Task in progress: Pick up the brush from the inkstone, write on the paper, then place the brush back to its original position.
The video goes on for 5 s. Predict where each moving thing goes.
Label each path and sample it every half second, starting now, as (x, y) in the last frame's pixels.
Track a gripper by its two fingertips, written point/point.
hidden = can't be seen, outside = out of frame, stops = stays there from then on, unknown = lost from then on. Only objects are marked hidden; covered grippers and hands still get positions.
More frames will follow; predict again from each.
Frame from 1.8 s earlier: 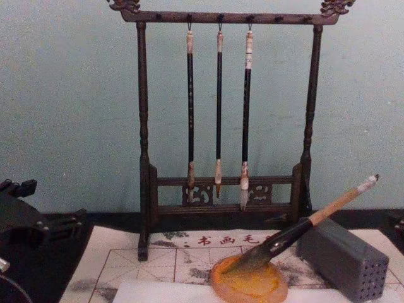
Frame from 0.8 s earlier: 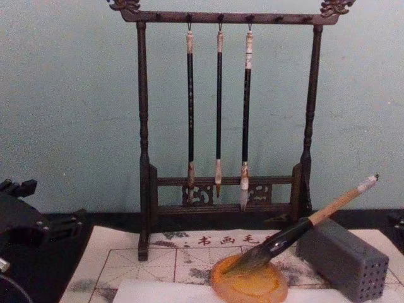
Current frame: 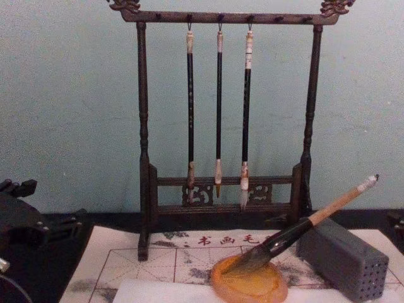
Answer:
robot's right gripper: (392, 215)/outside (387, 214)/outside (365, 199)/outside (351, 180)/(382, 207) (335, 176)/(362, 209) (328, 174)/(354, 208) (328, 171)/(352, 205) (328, 171)/(352, 205) (329, 173)/(350, 203) (335, 181)/(345, 195) (339, 185)/(343, 192)

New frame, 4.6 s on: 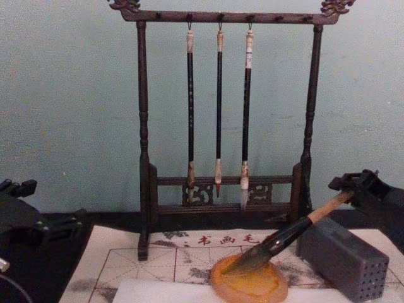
large calligraphy brush with wooden handle: (297, 227) (298, 227) (299, 223) (304, 206) (304, 206) (307, 204) (315, 196) (316, 187) (323, 195) (329, 202) (356, 210)
robot's right gripper: (337, 183)/(344, 194) (339, 185)/(343, 192) (340, 177)/(345, 184) (342, 159)/(347, 166) (341, 158)/(346, 164) (340, 151)/(346, 157) (350, 145)/(356, 150) (353, 135)/(358, 141) (353, 133)/(358, 140) (372, 139)/(376, 147) (400, 136)/(403, 143)

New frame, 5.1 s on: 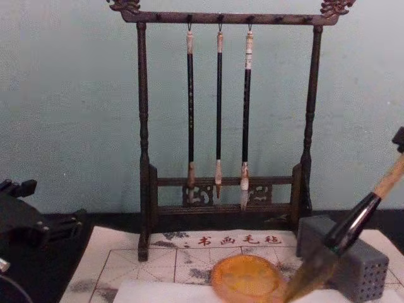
large calligraphy brush with wooden handle: (363, 211) (391, 221) (398, 223) (403, 224) hidden hidden hidden hidden hidden hidden (403, 202)
robot's right gripper: (401, 135)/outside outside outside outside outside outside outside outside outside outside outside

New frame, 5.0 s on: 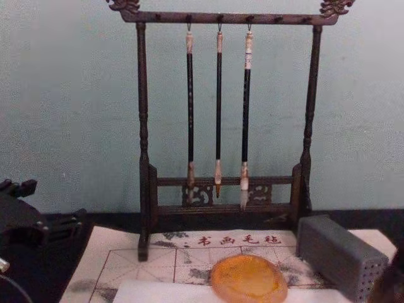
large calligraphy brush with wooden handle: (403, 202) (388, 150) (349, 139) (326, 162) (319, 184) (312, 205) (306, 220) (303, 224) (301, 226) (301, 229) (302, 231)
robot's right gripper: outside outside (400, 84)/(401, 93) (375, 121)/(377, 130) (359, 153)/(362, 162) (356, 171)/(359, 179) (352, 177)/(356, 185) (348, 181)/(352, 189) (346, 186)/(351, 194) (346, 186)/(351, 194) (341, 177)/(353, 201)

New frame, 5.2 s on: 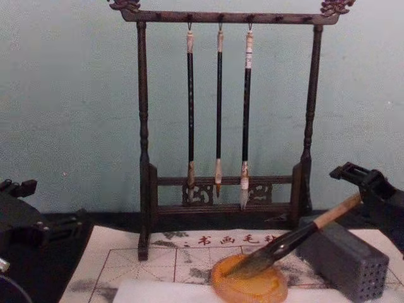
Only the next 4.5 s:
robot's right gripper: (339, 173)/(355, 204) (338, 169)/(358, 209) (355, 167)/(376, 208) (358, 174)/(387, 210) (337, 210)/(385, 211) (337, 222)/(387, 212) stops

